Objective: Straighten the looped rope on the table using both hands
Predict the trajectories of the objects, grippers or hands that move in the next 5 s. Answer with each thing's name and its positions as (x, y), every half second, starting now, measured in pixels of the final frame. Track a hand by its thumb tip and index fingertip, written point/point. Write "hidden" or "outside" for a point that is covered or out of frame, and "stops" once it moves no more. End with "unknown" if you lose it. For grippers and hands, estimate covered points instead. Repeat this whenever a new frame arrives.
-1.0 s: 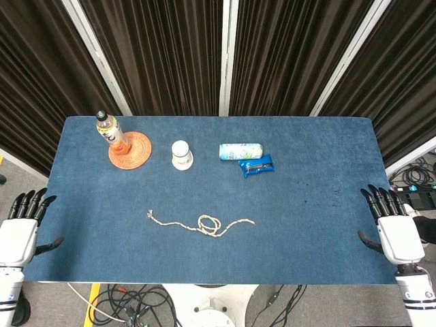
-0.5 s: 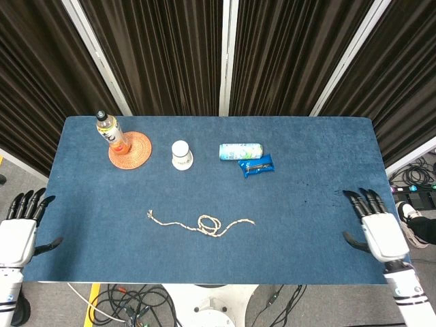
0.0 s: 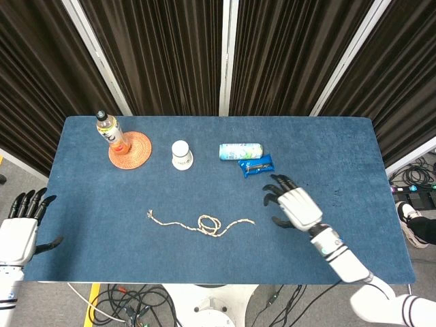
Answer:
beige twisted rope: (203, 225) (203, 225) (203, 225) (203, 225) (203, 223) (205, 220) (206, 219) (206, 219) (207, 219) (207, 215) (208, 209)
left robot hand: (63, 238)/(56, 196) (65, 238)/(59, 197) (65, 238)/(59, 197) (67, 237)/(61, 197) (102, 225)/(105, 185) (153, 227)/(161, 199) (173, 231)/(175, 211) (164, 227)/(165, 213) (160, 225)/(164, 213) (150, 221)/(153, 209) (128, 216)/(131, 204)
right robot hand: (272, 218)/(265, 204) (247, 223)/(240, 213) (236, 224)/(230, 218) (236, 223)/(232, 217) (241, 217)/(236, 212) (248, 208)/(244, 202) (251, 206)/(246, 200) (251, 206)/(246, 200) (251, 205)/(247, 199) (264, 202)/(259, 196) (288, 202)/(285, 195)

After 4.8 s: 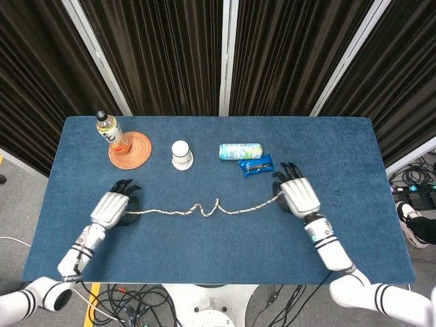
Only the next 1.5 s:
left robot hand: (134, 217)/(137, 205) (120, 214)/(122, 204) (117, 214)/(120, 194) (88, 219)/(85, 187)
right robot hand: (279, 200)/(275, 193) (303, 205)/(300, 199) (310, 212)/(308, 188) (337, 216)/(340, 179)

